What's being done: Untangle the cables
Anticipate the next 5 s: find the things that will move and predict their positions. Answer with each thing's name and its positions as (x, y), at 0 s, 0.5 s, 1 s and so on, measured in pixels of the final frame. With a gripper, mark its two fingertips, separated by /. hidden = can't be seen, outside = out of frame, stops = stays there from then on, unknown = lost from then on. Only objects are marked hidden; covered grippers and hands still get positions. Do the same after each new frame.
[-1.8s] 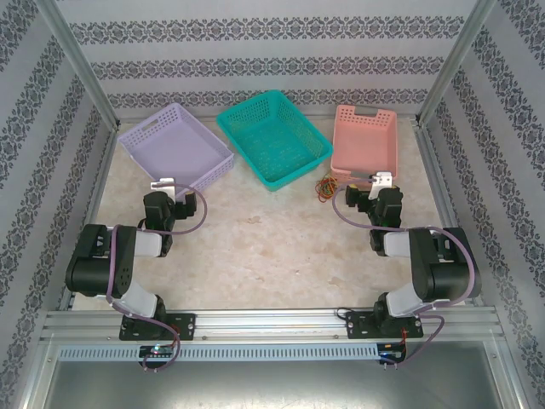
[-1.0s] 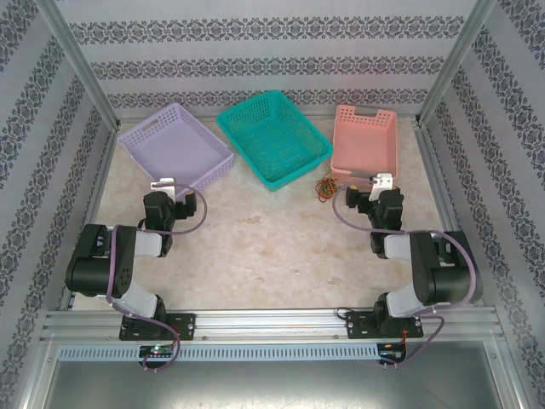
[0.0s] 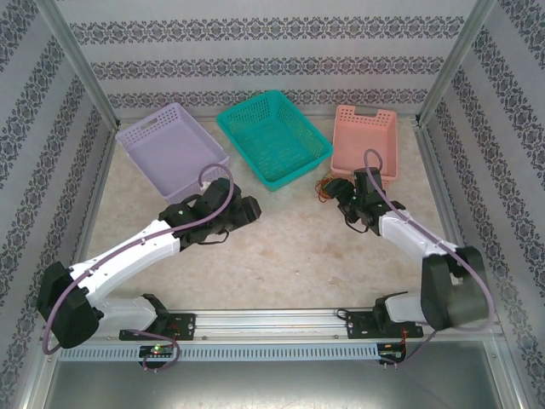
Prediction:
tangled multicoloured cable bundle: (327, 188) (327, 188) (310, 203) (291, 219) (274, 234) (283, 236) (276, 242) (277, 246) (284, 235) (301, 228) (302, 229)
green cable: (328, 187) (328, 187) (311, 201) (292, 217) (274, 232) (283, 234) (276, 239) (277, 244) (282, 231) (299, 224) (301, 225)
red cable: (325, 190) (325, 190) (309, 205) (290, 221) (273, 237) (281, 238) (275, 243) (277, 248) (283, 237) (300, 231) (302, 232)
robot's left gripper: (234, 217)/(254, 209) (238, 218)/(257, 209) (243, 219)/(261, 211) (259, 241)/(276, 235) (257, 232)/(257, 231) (237, 232)/(237, 232) (269, 227)/(280, 222) (276, 237)/(277, 237) (248, 221)/(248, 221) (217, 213)/(217, 213) (223, 215)/(235, 207)
robot's right gripper: (329, 189)/(341, 206) (327, 188)/(334, 197) (306, 199)/(306, 199) (279, 236)/(280, 236) (284, 234)/(285, 234) (296, 241)/(297, 241) (286, 241)/(286, 242) (286, 244)/(286, 244) (289, 233)/(289, 233) (315, 227)/(315, 227) (315, 228)/(315, 228)

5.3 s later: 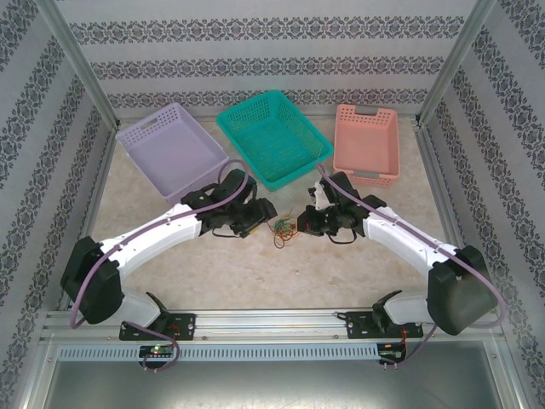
tangled multicoloured cable bundle: (284, 231) (277, 234) (264, 234) (266, 225) (267, 216) (279, 214) (300, 211) (311, 205) (322, 199) (327, 197) (327, 197)
green cable: (282, 227) (273, 231) (260, 230) (254, 222) (243, 214) (227, 220) (209, 228) (229, 224) (249, 221) (259, 218) (269, 210)
red cable: (285, 233) (279, 236) (270, 235) (279, 226) (289, 221) (300, 218) (321, 216) (327, 211) (332, 206) stops
robot's left gripper: (258, 226)/(273, 216) (276, 230)/(282, 226) (269, 230)/(269, 230) (240, 216)/(240, 216) (222, 212)/(222, 212) (204, 222)/(204, 222) (179, 219)/(179, 219) (185, 216)/(185, 216) (216, 211)/(216, 211) (230, 206)/(230, 206) (241, 203)/(241, 203)
robot's right gripper: (298, 228)/(298, 228) (288, 231)/(288, 231) (288, 228)/(288, 228) (316, 222)/(316, 222) (331, 219)/(332, 220) (332, 224)/(333, 224) (369, 219)/(369, 219) (369, 221)/(369, 221) (335, 208)/(352, 216) (288, 212)/(302, 215) (312, 197)/(312, 197)

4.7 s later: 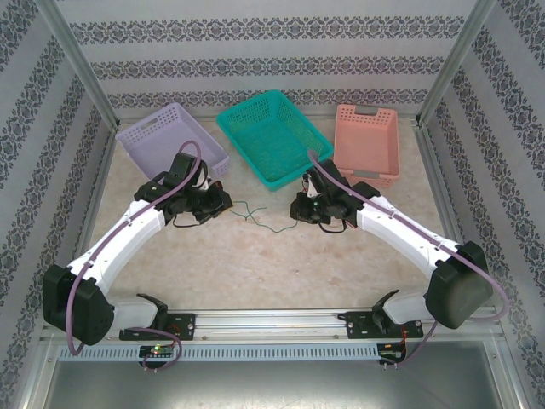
green cable: (261, 218) (274, 205) (288, 214) (302, 223) (303, 219) (262, 170) (255, 155) (249, 141) (253, 140) (259, 140) (265, 141)
robot's left gripper: (232, 206)/(232, 206) (244, 206)/(244, 206) (267, 237)/(267, 237) (302, 240)/(302, 240) (300, 223)/(300, 223) (261, 180)/(261, 179) (256, 177)/(256, 176) (253, 176)/(253, 176) (251, 174)/(252, 174) (248, 178)/(248, 178) (252, 163)/(252, 163)
robot's right gripper: (293, 213)/(295, 214) (324, 186)/(324, 186) (321, 147)/(322, 147) (303, 134)/(303, 134) (297, 116)/(308, 123) (337, 139)/(348, 149) (272, 168)/(277, 185) (271, 162)/(275, 174) (280, 185)/(280, 185) (265, 214)/(265, 214) (295, 170)/(302, 184)

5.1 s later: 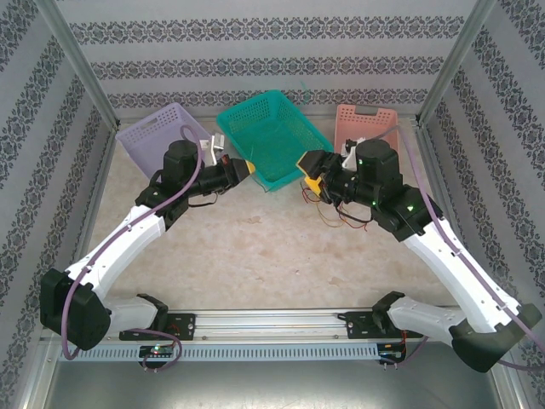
green cable: (267, 141) (270, 175) (273, 177) (278, 183) (285, 184) (294, 158) (279, 169) (245, 160) (198, 138) (173, 131) (181, 148)
robot's left gripper: (253, 168)/(253, 168) (265, 183)/(265, 183) (263, 190)/(270, 188) (273, 199)/(274, 199) (279, 202)/(279, 202) (272, 195)/(282, 193) (262, 157)/(273, 148) (262, 161)/(262, 161) (192, 134)/(192, 133) (160, 122)/(160, 122) (153, 151)/(158, 138)
robot's right gripper: (298, 163)/(306, 178) (257, 160)/(265, 170) (268, 163)/(268, 163) (271, 165)/(271, 166) (281, 164)/(282, 164) (284, 148)/(285, 148) (259, 177)/(259, 177) (254, 185)/(255, 184) (278, 164)/(288, 161) (261, 163)/(271, 163) (262, 163)/(273, 164)

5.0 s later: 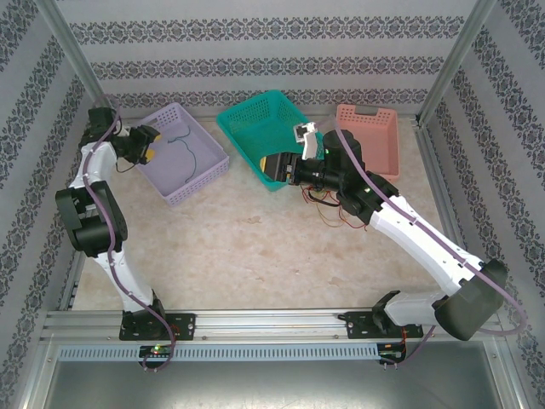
tangled multicoloured cable bundle: (327, 197) (327, 197) (327, 197) (327, 197) (323, 202) (269, 236) (267, 236) (266, 235) (249, 225) (223, 220) (216, 223)
green cable: (181, 148) (164, 158) (161, 162) (163, 163) (166, 159) stops
red cable: (335, 204) (335, 204) (335, 204) (335, 204) (332, 210) (285, 238) (282, 238) (281, 238) (283, 226) (300, 211) (302, 194)
robot's left gripper: (153, 151)/(158, 138) (184, 156)/(192, 144) (262, 227)/(271, 221) (266, 221)/(274, 215) (259, 221)/(266, 215) (240, 230)/(247, 224) (235, 235)/(249, 226) (257, 222)/(271, 218) (253, 222)/(253, 222) (210, 218)/(210, 218) (211, 229)/(211, 229)
robot's right gripper: (262, 163)/(273, 164) (317, 176)/(328, 185) (331, 193)/(342, 203) (313, 192)/(324, 200) (310, 201)/(311, 201) (261, 235)/(262, 235) (305, 212)/(316, 217) (317, 244)/(323, 257) (321, 231)/(321, 232) (353, 212)/(354, 213) (367, 195)/(368, 196)

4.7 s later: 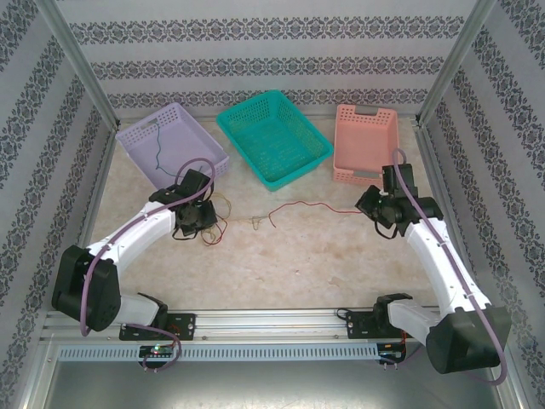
tangled multicoloured cable bundle: (213, 222) (217, 224) (222, 226) stops
red cable: (311, 207) (296, 186) (282, 165) (275, 160) (272, 163) (263, 159) (260, 160) (270, 160) (280, 157) (283, 152) (287, 147)
robot's left gripper: (207, 223)/(207, 223) (218, 228)/(218, 228) (211, 201)/(226, 188) (222, 181)/(237, 174) (223, 181)/(239, 179) (223, 183)/(238, 181) (224, 178)/(231, 177) (229, 184)/(229, 184) (273, 248)/(273, 248) (290, 262)/(290, 263) (248, 134)/(269, 138)
robot's right gripper: (364, 205)/(364, 206) (344, 185)/(345, 186) (326, 168)/(327, 169) (323, 155)/(324, 155) (316, 166)/(316, 166) (312, 167)/(312, 168) (311, 169)/(311, 169) (324, 157)/(325, 157) (338, 113)/(339, 113) (342, 75)/(343, 75) (324, 100)/(324, 100)

